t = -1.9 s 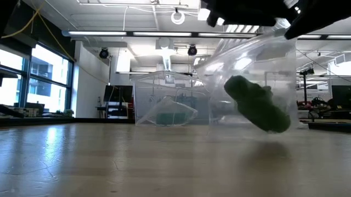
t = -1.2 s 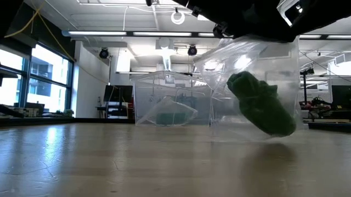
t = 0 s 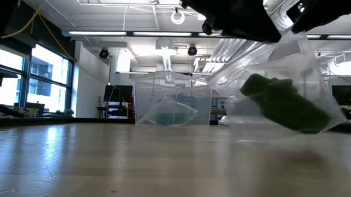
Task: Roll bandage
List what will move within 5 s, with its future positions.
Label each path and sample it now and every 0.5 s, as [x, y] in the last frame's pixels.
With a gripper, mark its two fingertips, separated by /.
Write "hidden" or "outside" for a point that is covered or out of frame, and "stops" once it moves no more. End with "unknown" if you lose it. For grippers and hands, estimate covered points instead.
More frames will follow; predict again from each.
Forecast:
clear zip bag with green bandage roll: [276, 92] [249, 92] [237, 92] [238, 86] [229, 90] [232, 88] [233, 88] [236, 89] [224, 74] [204, 51] [182, 71]
robot's left gripper: [277, 40]/[280, 40] [225, 58]/[226, 58] [215, 58]/[216, 58] [219, 38]/[220, 38] [210, 41]/[211, 41] [203, 40]/[204, 40] [194, 41]/[195, 41] [198, 19]/[204, 14] [231, 52]/[237, 51] [200, 32]/[200, 32] [182, 43]/[182, 43]
robot's right gripper: [296, 30]/[296, 30] [309, 15]/[309, 15] outside [271, 26]/[260, 37] [264, 38]/[264, 38] [269, 41]/[269, 41] [270, 42]/[270, 42] [270, 41]/[270, 41] [270, 40]/[270, 40] [281, 11]/[271, 18] [256, 20]/[253, 20]

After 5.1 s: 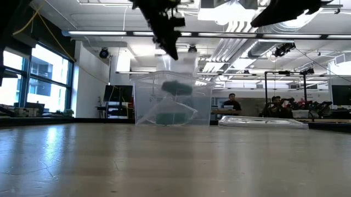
clear zip bag with green bandage roll: [177, 77] [178, 91] [178, 103] [163, 103] [151, 103] stops
clear zip bag with green bandage roll: [168, 114] [168, 114] [168, 115] [154, 115] [144, 115] stops
clear plastic storage box: [173, 100] [173, 100] [173, 100] [158, 98] [147, 97] stops
clear lid with black handle: [262, 122] [262, 122] [262, 122] [262, 122] [262, 122] [261, 125] [267, 133] [277, 148] [280, 158] [274, 154] [269, 151]
robot's left gripper: [179, 55]/[179, 55] [174, 77]/[176, 77] [166, 63]/[170, 62] [138, 94]/[139, 94] [115, 74]/[114, 74] [157, 37]/[159, 35] [170, 9]/[172, 1] [205, 64]/[209, 59] [212, 106]/[213, 101] [163, 116]/[163, 113] [194, 99]/[196, 94]
robot's right gripper: [253, 24]/[251, 24] [243, 45]/[241, 45] [246, 101]/[247, 101] [241, 115]/[243, 115] [246, 113]/[247, 113] [251, 126]/[253, 126] [254, 130]/[251, 133] [255, 92]/[245, 93] [350, 72]/[291, 83] [278, 140]/[250, 120] [264, 111]/[237, 101]

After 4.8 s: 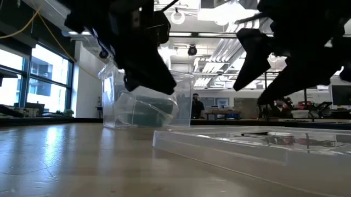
clear lid with black handle: [269, 151] [269, 151] [267, 151] [264, 153] [263, 153] [263, 153] [262, 154] [261, 155] [250, 137] [227, 94] [203, 51]
robot's left gripper: [173, 93]/[175, 88] [215, 121]/[218, 117] [217, 137]/[220, 133] [212, 144]/[215, 141] [211, 144]/[214, 141] [212, 144]/[215, 141] [213, 143]/[215, 140] [212, 143]/[215, 140] [212, 143]/[215, 140] [215, 132]/[218, 129] [175, 44]/[176, 40]
robot's right gripper: [257, 106]/[235, 92] [258, 132]/[234, 117] [244, 144]/[224, 124] [251, 119]/[234, 94] [262, 133]/[238, 115] [264, 125]/[242, 129] [283, 127]/[255, 139] [311, 72]/[276, 106] [282, 107]/[247, 117] [264, 127]/[257, 127] [247, 78]/[245, 78]

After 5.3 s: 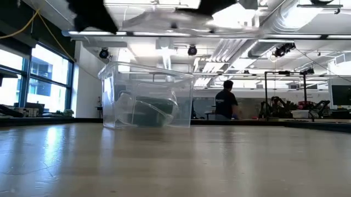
clear zip bag with green bandage roll: [150, 103] [152, 103] [157, 103] [169, 104] [169, 104] [169, 104] [172, 104] [176, 104] [180, 105] [181, 105] [175, 105]
clear zip bag with green bandage roll: [143, 115] [146, 115] [151, 115] [163, 116] [163, 116] [163, 116] [166, 116] [170, 116] [174, 117] [174, 117] [168, 117]
clear plastic storage box: [147, 97] [150, 96] [156, 96] [170, 98] [170, 98] [170, 98] [172, 98] [175, 98] [178, 99] [178, 99] [172, 99]
clear lid with black handle: [189, 25] [177, 35] [167, 43] [165, 44] [169, 59] [170, 64] [173, 69] [176, 71] [179, 74] [179, 73] [173, 73]
robot's left gripper: [122, 31]/[123, 28] [89, 80]/[90, 79] [113, 78]/[113, 78] [122, 77]/[122, 77] [121, 59]/[121, 59] [132, 48]/[132, 48] [142, 68]/[142, 68] [144, 72]/[144, 72] [144, 65]/[144, 65] [142, 69]/[143, 69] [139, 73]/[139, 73]
robot's right gripper: [203, 21]/[202, 21] [173, 34]/[172, 34] [173, 40]/[173, 40] [167, 40]/[167, 40] [171, 57]/[170, 58] [171, 64]/[171, 64] [173, 67]/[173, 67] [180, 75]/[179, 76] [186, 54]/[184, 57] [172, 70]/[171, 72] [177, 57]/[177, 57]

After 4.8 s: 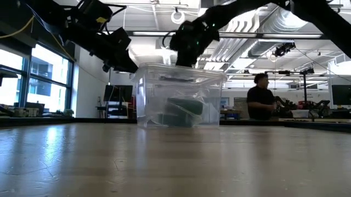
clear zip bag with green bandage roll: [181, 105] [165, 105] [154, 105] stops
clear zip bag with green bandage roll: [173, 117] [160, 117] [149, 117] stops
clear plastic storage box: [179, 99] [162, 99] [150, 99] stops
clear lid with black handle: [180, 73] [162, 74] [150, 74] stops
robot's left gripper: [142, 71]/[142, 71] [133, 76]/[133, 76] [135, 66]/[135, 66] [134, 79]/[134, 79] [109, 49]/[109, 49] [101, 63]/[101, 63] [101, 62]/[101, 62] [97, 75]/[97, 75] [96, 67]/[96, 67] [96, 50]/[96, 50] [96, 48]/[96, 48]
robot's right gripper: [172, 75]/[172, 75] [194, 72]/[194, 72] [185, 74]/[185, 74] [188, 79]/[188, 79] [223, 55]/[223, 55] [250, 55]/[250, 55] [259, 51]/[259, 51] [262, 69]/[262, 69] [287, 49]/[287, 49] [301, 24]/[301, 24] [298, 31]/[298, 31]

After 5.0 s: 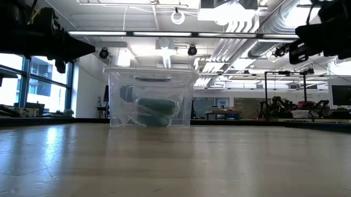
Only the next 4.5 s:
robot's left gripper: [96, 48]/[96, 48] [96, 49]/[96, 49] [96, 49]/[96, 49] [96, 53]/[96, 53] [96, 53]/[96, 53] [81, 41]/[81, 41] stops
robot's right gripper: [298, 31]/[298, 31] [298, 31]/[298, 31] [269, 57]/[269, 57] [273, 69]/[273, 69] stops

